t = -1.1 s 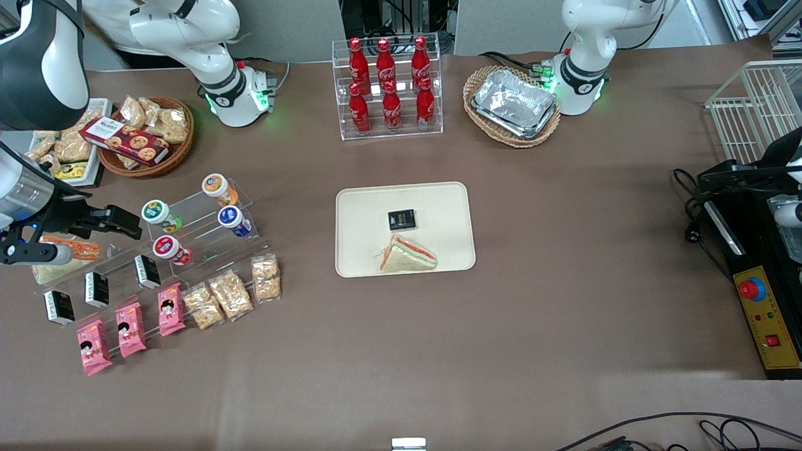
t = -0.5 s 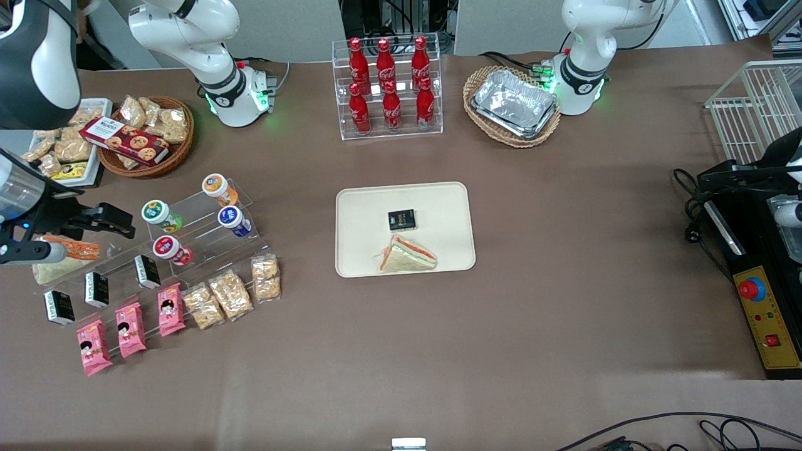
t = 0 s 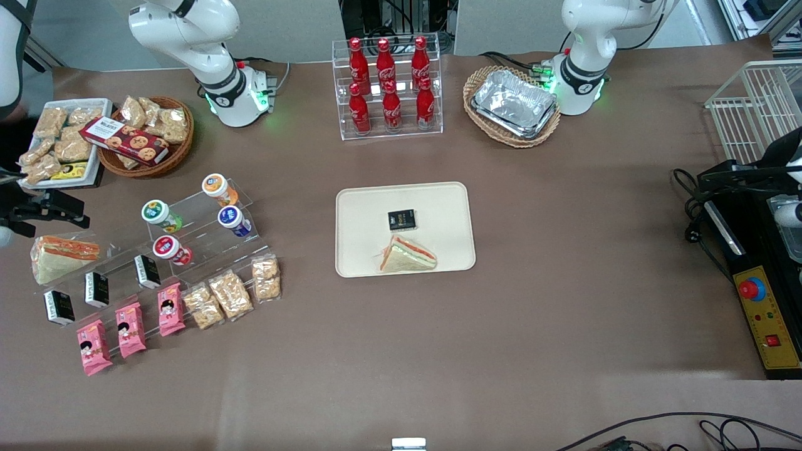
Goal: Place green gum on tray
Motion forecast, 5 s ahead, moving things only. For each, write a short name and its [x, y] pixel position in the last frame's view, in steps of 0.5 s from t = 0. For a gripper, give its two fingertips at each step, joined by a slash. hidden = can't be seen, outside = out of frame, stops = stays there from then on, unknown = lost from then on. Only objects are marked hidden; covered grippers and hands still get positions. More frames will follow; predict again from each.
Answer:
green gum bottle: [162, 215] [162, 215] [162, 215] [162, 215] [162, 215] [161, 216] [159, 218] [156, 220] [145, 220] [114, 212] [114, 203]
gripper: [39, 233]/[88, 224] [68, 230]/[111, 220] [109, 225]/[147, 216] [126, 219]/[162, 209] [133, 220]/[169, 210] [139, 220]/[174, 211] [147, 220]/[173, 213] [150, 220]/[171, 215] [134, 225]/[156, 220] [91, 213]/[117, 207] [86, 204]/[113, 200]

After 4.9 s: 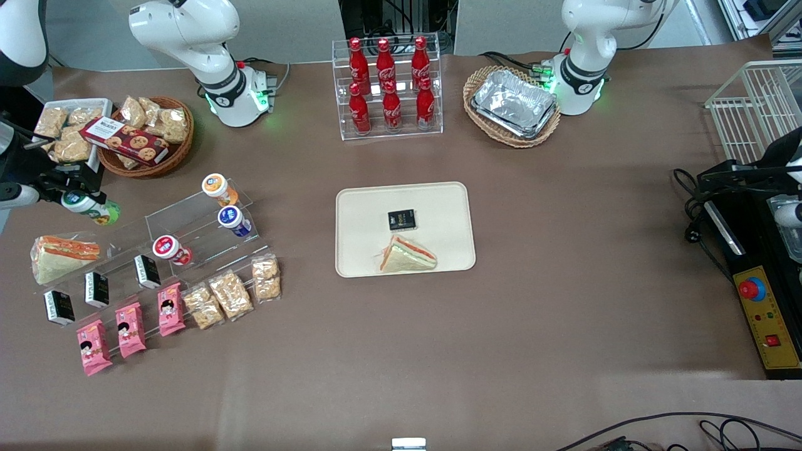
green gum bottle: [92, 207] [174, 194] [257, 187] [335, 198] [352, 208] [355, 212] [361, 207] stops
gripper: [78, 206]/[104, 201] [150, 191]/[177, 191] [245, 175]/[269, 181] [326, 188]/[345, 198] [345, 201]/[362, 210] [348, 206]/[364, 215] [353, 201]/[370, 211] [347, 201]/[372, 215] [339, 199]/[367, 213] [298, 185]/[336, 194] [204, 210]/[249, 210]

